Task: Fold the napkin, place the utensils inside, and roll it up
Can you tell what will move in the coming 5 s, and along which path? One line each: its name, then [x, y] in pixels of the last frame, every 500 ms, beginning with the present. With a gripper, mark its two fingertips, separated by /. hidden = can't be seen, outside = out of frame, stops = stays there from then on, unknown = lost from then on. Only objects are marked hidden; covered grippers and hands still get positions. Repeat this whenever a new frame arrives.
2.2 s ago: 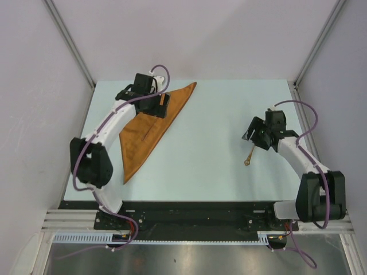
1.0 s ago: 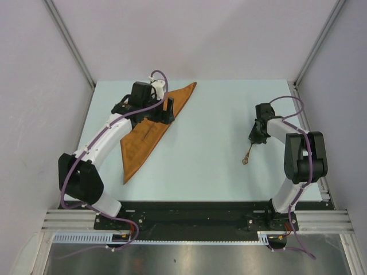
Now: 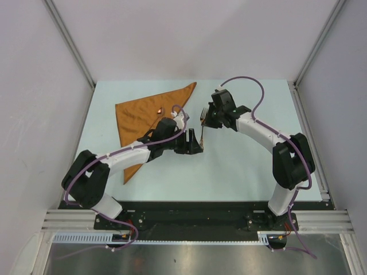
gold fork: [203, 129] [200, 129] [198, 128] [158, 122] [155, 123] [153, 124] [153, 125] stops
robot's left gripper: [192, 149]/[202, 150] [199, 145]/[203, 145] [197, 143]/[197, 143] [169, 136]/[169, 136] [158, 142]/[158, 142] [151, 140]/[151, 140] [148, 140]/[148, 140] [152, 139]/[152, 139] [149, 140]/[153, 138] [133, 130]/[146, 127] [119, 125]/[136, 122]
robot's right gripper: [203, 124]/[203, 124] [201, 124]/[201, 124] [198, 122]/[201, 123] [206, 113]/[218, 117] [221, 118]/[232, 122] [224, 118]/[235, 123] [224, 119]/[235, 124] [224, 119]/[235, 124] [224, 120]/[235, 125] [219, 120]/[229, 124] [200, 98]/[206, 100]

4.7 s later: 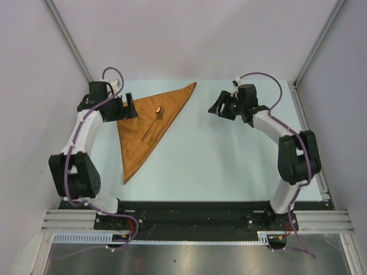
robot's left gripper: [121, 119]/[138, 116] [119, 125]/[137, 122] [122, 124]/[139, 121] [126, 125]/[142, 122] [129, 125]/[144, 122] [129, 125]/[144, 121] [129, 125]/[144, 121] [129, 124]/[144, 120] stops
robot's right gripper: [209, 111]/[218, 114] [195, 92]/[199, 94] [195, 91]/[198, 94] [192, 89]/[196, 92] [190, 90]/[192, 92] [191, 91]/[192, 91] [192, 91]/[192, 91] [197, 98]/[197, 98] [208, 101]/[208, 101] [207, 92]/[209, 94] [211, 92]/[215, 96]

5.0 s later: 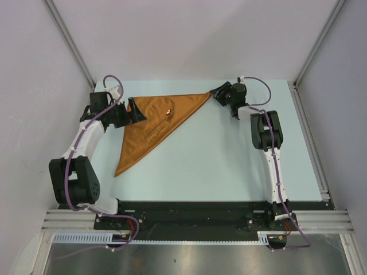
orange cloth napkin: [153, 123] [153, 123] [153, 123] [152, 124] [149, 126] [147, 128] stops
robot's left gripper: [132, 123]/[146, 118] [132, 123]/[146, 118] [132, 123]/[146, 119] [133, 123]/[146, 119] [133, 122]/[146, 118] [133, 121]/[146, 117] [133, 121]/[146, 117] [129, 127]/[143, 121] [119, 157]/[129, 146] [115, 176]/[121, 164] [116, 179]/[119, 169]
robot's right gripper: [211, 92]/[215, 96] [211, 91]/[214, 94] [211, 93]/[211, 93] [205, 90]/[205, 90] [162, 106]/[162, 106] [152, 118]/[152, 118] [146, 131]/[146, 131] [149, 134]/[154, 136] [182, 117]/[186, 118] [203, 117]/[207, 119] [206, 117]/[209, 119]

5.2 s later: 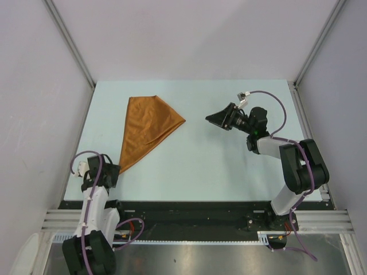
orange cloth napkin: [147, 128] [147, 128] [147, 128] [152, 121] stops
robot's left gripper: [116, 178]/[118, 169] [116, 176]/[118, 171] [115, 165]/[115, 165] [142, 117]/[142, 117] [168, 113]/[168, 113] [175, 117]/[175, 117] [178, 119]/[178, 119] [173, 116]/[184, 120] [164, 98]/[183, 101] [136, 132]/[152, 126] [135, 131]/[150, 124]
robot's right gripper: [207, 117]/[210, 119] [208, 119]/[211, 121] [208, 119]/[211, 122] [208, 120]/[211, 123] [208, 125]/[212, 128] [208, 126]/[212, 129] [207, 128]/[211, 131] [206, 130]/[210, 133] [198, 118]/[203, 120] [185, 116]/[190, 119] [184, 120]/[186, 121]

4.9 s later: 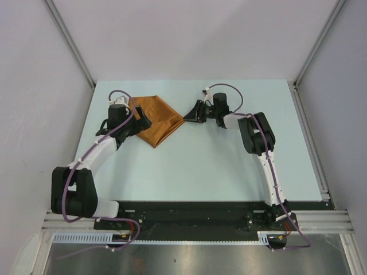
orange cloth napkin: [154, 120] [154, 120] [162, 120] [180, 131] [188, 137] [192, 141] [192, 141] stops
robot's left gripper: [135, 130]/[150, 123] [133, 133]/[149, 125] [131, 137]/[147, 130] [131, 141]/[146, 134] [132, 134]/[148, 129] [136, 129]/[151, 125] [132, 128]/[147, 124] [131, 128]/[145, 124] [132, 129]/[145, 125] [135, 129]/[148, 126] [150, 143]/[163, 140]
robot's right gripper: [184, 119]/[186, 120] [184, 121]/[184, 121] [191, 130]/[191, 130] [204, 153]/[204, 153] [215, 166]/[219, 168] [211, 151]/[220, 153] [206, 152]/[213, 155] [204, 156]/[210, 158] [207, 155]/[207, 155] [212, 156]/[212, 156] [216, 160]/[216, 160]

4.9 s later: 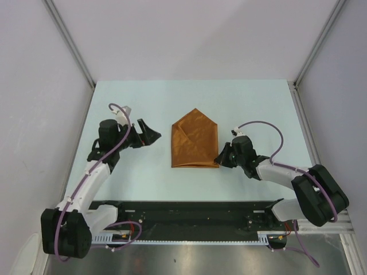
robot's left gripper: [147, 137]/[160, 134] [155, 148]/[167, 144] [157, 155]/[170, 150] [161, 160]/[170, 156] [171, 161]/[176, 158] [173, 163]/[177, 161] [173, 164]/[176, 162] [173, 165]/[176, 163] [175, 166]/[175, 166] stops
robot's right gripper: [215, 160]/[215, 160] [214, 161]/[223, 163] [215, 160]/[222, 162] [217, 163]/[218, 163] [217, 163]/[217, 163] [217, 164]/[217, 164] [217, 164]/[217, 164] [217, 163]/[217, 164] [217, 163]/[217, 164] [217, 160]/[224, 162] [206, 161]/[217, 158]

